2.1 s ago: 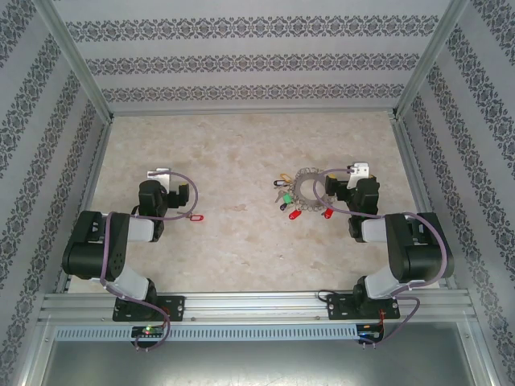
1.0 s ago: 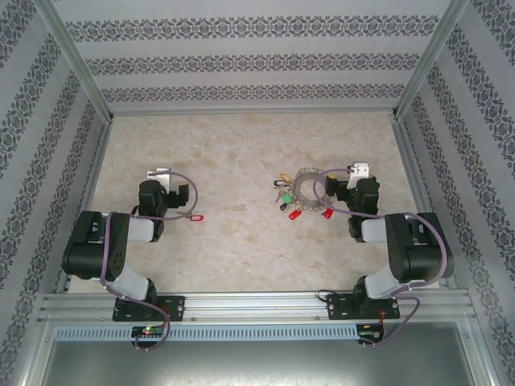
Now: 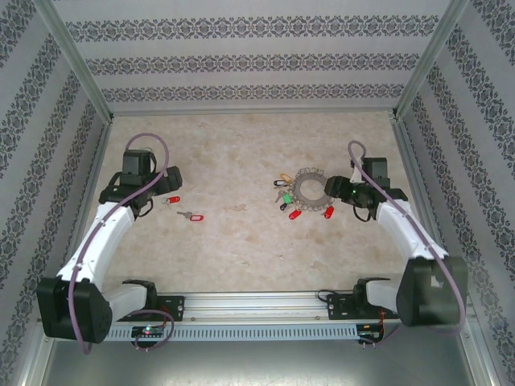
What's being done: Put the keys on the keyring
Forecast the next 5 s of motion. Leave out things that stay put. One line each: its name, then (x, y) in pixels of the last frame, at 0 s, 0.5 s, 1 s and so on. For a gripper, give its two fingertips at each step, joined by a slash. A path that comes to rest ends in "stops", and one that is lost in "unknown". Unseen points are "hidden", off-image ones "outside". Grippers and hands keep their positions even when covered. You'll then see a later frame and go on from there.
metal keyring disc with tagged keys: (311, 190) (311, 190) (311, 190) (311, 190) (310, 189) (309, 189) (309, 188) (306, 188) (298, 192) (285, 197) (271, 202)
robot's left gripper: (145, 183)/(174, 176) (156, 191)/(184, 185) (151, 189)/(180, 182) (151, 189)/(179, 182) (151, 189)/(179, 182) (151, 189)/(179, 183) (151, 190)/(180, 183) (151, 188)/(179, 182) (216, 185)/(236, 199) (254, 197)/(260, 217) (272, 192)/(274, 206)
robot's right gripper: (329, 187)/(344, 192) (316, 208)/(323, 210) (316, 207)/(321, 209) (316, 206)/(320, 207) (313, 207)/(317, 209) (313, 206)/(317, 207) (314, 206)/(315, 207) (312, 202)/(313, 202) (298, 197)/(298, 197) (284, 192)/(284, 192) (273, 195)/(273, 195)

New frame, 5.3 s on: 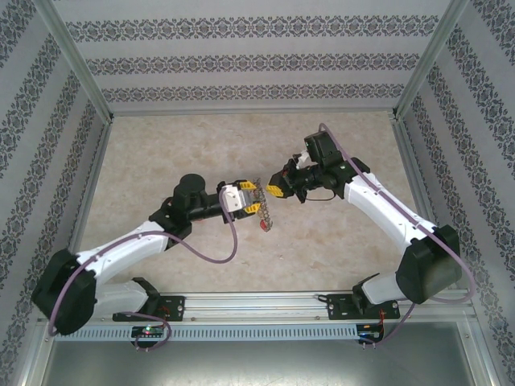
metal keyring disc with tagged keys: (263, 205) (252, 213) (246, 210) (255, 206) (271, 211) (276, 209) (277, 211) (275, 211) (274, 211) (273, 219) (271, 220)
robot's left gripper: (256, 189)/(260, 204) (245, 191)/(249, 205) (239, 188)/(244, 202) (237, 187)/(243, 205) (251, 191)/(255, 206) (269, 190)/(272, 204) (275, 192)/(277, 202) (275, 193)/(276, 194) (271, 193)/(271, 194) (270, 200)/(270, 200) (270, 201)/(270, 202)
robot's right gripper: (267, 189)/(267, 189) (253, 191)/(253, 191) (248, 196)/(248, 196) (253, 194)/(253, 194) (270, 195)/(270, 195) (279, 193)/(279, 193) (276, 193)/(276, 194) (275, 192)/(275, 192) (286, 187)/(292, 190) (282, 205)/(291, 195) (277, 218)/(280, 212)

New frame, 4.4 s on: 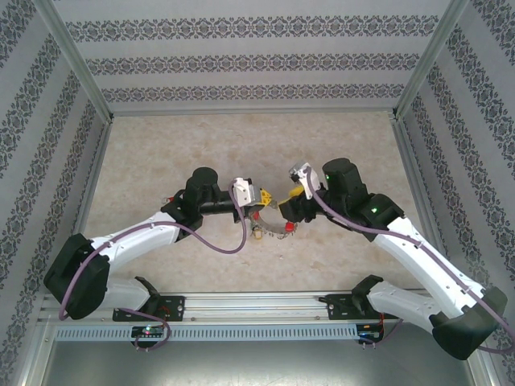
robot's left gripper: (270, 198)/(271, 199) (270, 201)/(270, 202) (272, 193)/(272, 194) (279, 185)/(279, 186) (280, 188)/(280, 189) (280, 189)/(281, 189) (281, 192)/(281, 192) (280, 196)/(280, 196) (280, 196)/(280, 196) (280, 192)/(280, 193) (282, 185)/(282, 185)
robot's right gripper: (279, 204)/(290, 195) (277, 220)/(281, 210) (278, 211)/(278, 210) (278, 215)/(282, 207) (285, 223)/(289, 209) (297, 216)/(303, 200) (300, 204)/(305, 190) (283, 210)/(284, 197) (276, 209)/(278, 197) stops

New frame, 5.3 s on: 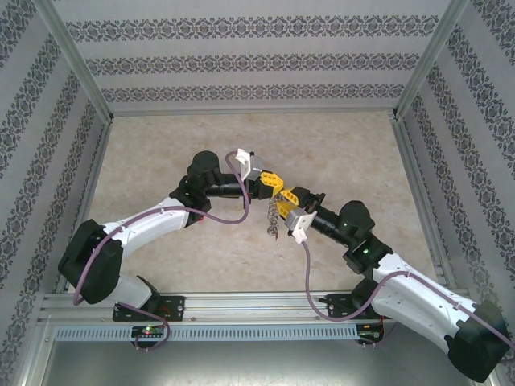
metal keyring disc with tagged keys: (274, 215) (274, 215) (273, 214) (276, 215) (274, 222) (273, 226) (276, 227) (273, 228) (269, 229) (271, 230) (275, 231)
robot's left gripper: (283, 184)/(283, 185) (283, 183)/(283, 183) (283, 183)/(283, 183) (280, 177)/(282, 185) (265, 177)/(266, 187) (270, 202)/(270, 211) (271, 204)/(271, 211) (273, 206)/(273, 212) (277, 208)/(277, 213) (276, 210)/(276, 213) (276, 207)/(276, 208)
robot's right gripper: (277, 201)/(281, 192) (277, 199)/(281, 192) (279, 196)/(280, 194) (283, 193)/(283, 193) (280, 204)/(280, 204) (278, 211)/(278, 211) (276, 208)/(276, 208) (276, 208)/(276, 208) (276, 212)/(276, 212) (277, 212)/(277, 212) (277, 214)/(278, 207)

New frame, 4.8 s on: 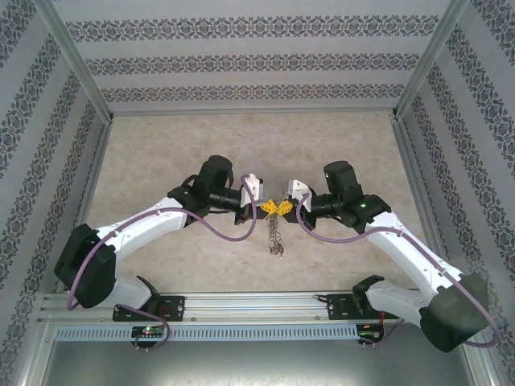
metal keyring disc with tagged keys: (274, 232) (277, 229) (278, 227) (277, 225) (276, 224) (277, 228) (279, 232) (280, 236) (280, 237) (279, 238) (283, 239)
robot's left gripper: (276, 211)/(276, 211) (279, 205)/(279, 205) (283, 202)/(283, 203) (284, 202)/(284, 202) (284, 200)/(284, 202) (276, 197)/(277, 208) (275, 204)/(276, 213) (279, 216)/(280, 225) (284, 223)/(283, 230) (288, 220)/(287, 227) (290, 223)/(290, 224)
robot's right gripper: (277, 213)/(277, 212) (279, 213)/(280, 205) (285, 209)/(286, 202) (285, 208)/(286, 202) (285, 205)/(285, 205) (288, 213)/(288, 213) (293, 222)/(293, 222) stops

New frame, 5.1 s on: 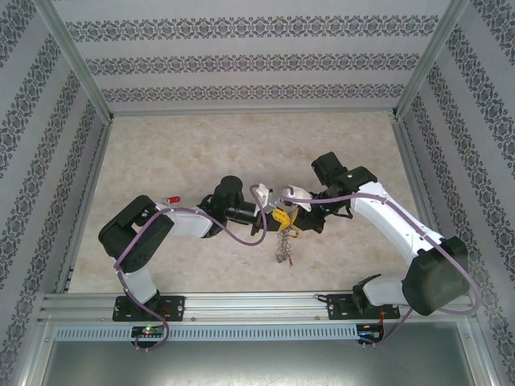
robot's left gripper: (290, 223)/(290, 223) (289, 217)/(289, 218) (289, 215)/(289, 215) (290, 211)/(290, 212) (289, 209)/(289, 215) (276, 206)/(276, 213) (282, 217)/(282, 224) (287, 218)/(286, 226) (287, 215)/(287, 224) (287, 219)/(287, 219) (282, 218)/(282, 218)
robot's right gripper: (293, 225)/(293, 225) (296, 220)/(298, 212) (293, 217)/(295, 208) (289, 217)/(290, 212) (290, 215)/(290, 215) (293, 222)/(293, 222) (296, 223)/(296, 223) (294, 220)/(294, 220) (290, 219)/(290, 218) (290, 218)/(290, 218) (289, 229)/(289, 218)

